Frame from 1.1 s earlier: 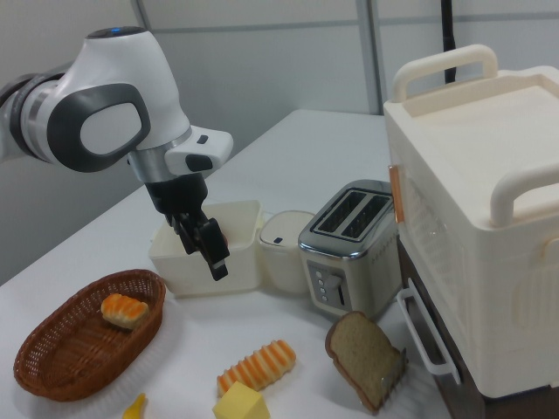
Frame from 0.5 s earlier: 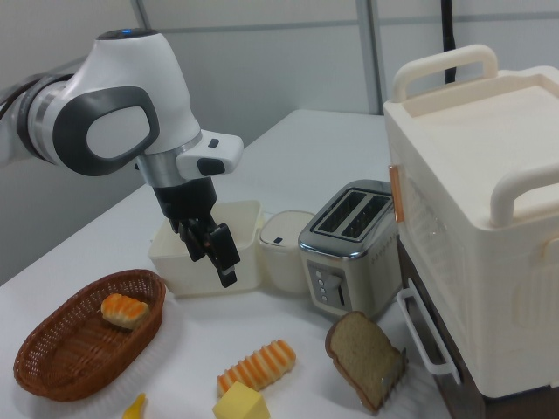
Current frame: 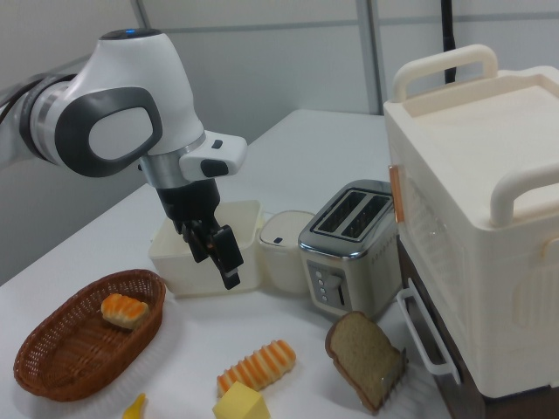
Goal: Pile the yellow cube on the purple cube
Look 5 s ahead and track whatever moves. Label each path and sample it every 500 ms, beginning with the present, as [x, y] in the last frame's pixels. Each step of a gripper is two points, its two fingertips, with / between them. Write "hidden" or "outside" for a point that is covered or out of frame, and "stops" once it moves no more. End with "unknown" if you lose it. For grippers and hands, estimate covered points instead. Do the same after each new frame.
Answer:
yellow cube: [242, 408] [242, 408] [242, 408] [242, 408] [242, 408] [243, 409] [246, 412] [250, 413] [258, 402] [291, 404] [331, 409]
gripper: [233, 285]/[205, 261] [233, 285]/[205, 261] [230, 293]/[202, 270] [219, 363]/[191, 335] [228, 399]/[201, 370] outside/[206, 398] outside/[220, 403] outside/[234, 412] outside/[240, 409] [285, 407]/[271, 384] outside/[314, 402]

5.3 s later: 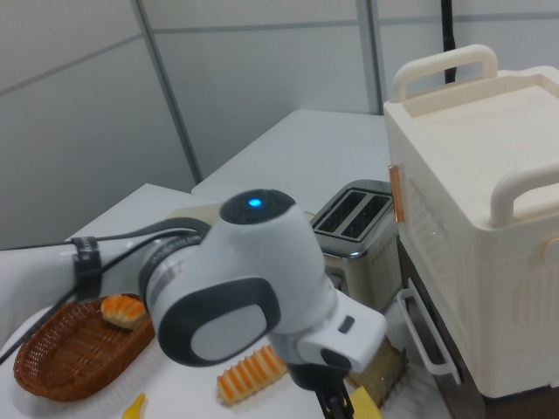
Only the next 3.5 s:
gripper: outside/[344, 415] outside outside outside outside outside/[355, 411] [323, 350]/[309, 308] [220, 250]/[195, 231]

